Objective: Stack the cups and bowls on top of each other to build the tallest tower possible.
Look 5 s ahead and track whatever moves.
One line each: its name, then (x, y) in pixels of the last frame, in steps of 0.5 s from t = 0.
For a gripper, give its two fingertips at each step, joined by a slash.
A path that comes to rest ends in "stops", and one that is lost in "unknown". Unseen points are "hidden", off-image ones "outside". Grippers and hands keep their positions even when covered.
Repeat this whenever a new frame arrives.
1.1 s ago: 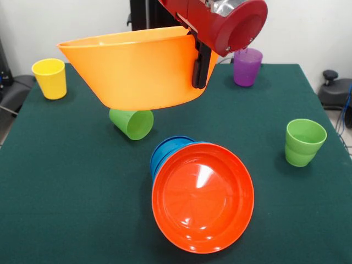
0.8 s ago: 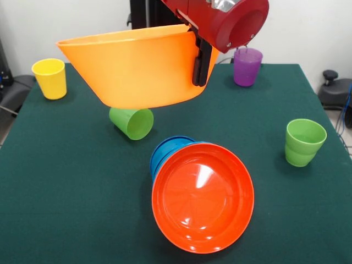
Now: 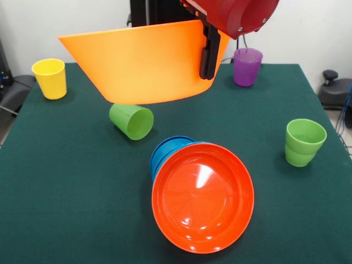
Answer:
large orange bowl: (146, 62) (150, 66) (154, 74) (153, 87) (150, 96) (149, 112) (156, 134) (165, 140) (167, 143) (169, 142) (174, 138)
red bowl: (203, 198) (203, 198) (203, 198) (203, 198) (203, 198) (203, 198) (203, 198) (208, 197) (209, 198) (210, 198) (207, 198)
gripper: (201, 75)/(201, 75) (203, 77)/(203, 77) (207, 89)/(207, 89) (199, 104)/(199, 104) (196, 114)/(196, 114) (195, 130)/(195, 130) (206, 158)/(206, 158) (217, 174)/(217, 174) (219, 174)/(219, 174) (219, 172)/(219, 172) (215, 169)/(215, 169)

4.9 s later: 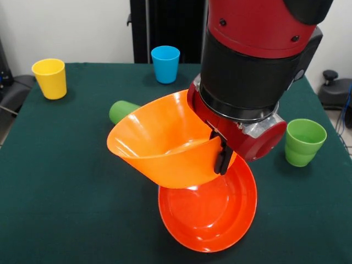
large orange bowl: (174, 138) (177, 139) (208, 148) (212, 161) (210, 169) (205, 177) (194, 186) (180, 189) (172, 186) (168, 186) (165, 186)
red bowl: (207, 197) (199, 200) (201, 200) (204, 199) (201, 199) (196, 201) (190, 203) (184, 204) (175, 206) (173, 206) (172, 206)
blue bowl: hidden hidden (179, 168) hidden (180, 167) (178, 169) (174, 170) (171, 170) hidden hidden hidden
gripper: (215, 170)/(215, 170) (230, 168)/(230, 168) (264, 179)/(264, 179) (266, 194)/(266, 194) (260, 204)/(260, 204) (258, 212)/(258, 212) (248, 221)/(248, 221) (234, 220)/(234, 220) (226, 214)/(226, 214) (222, 213)/(222, 213) (217, 214)/(217, 214)

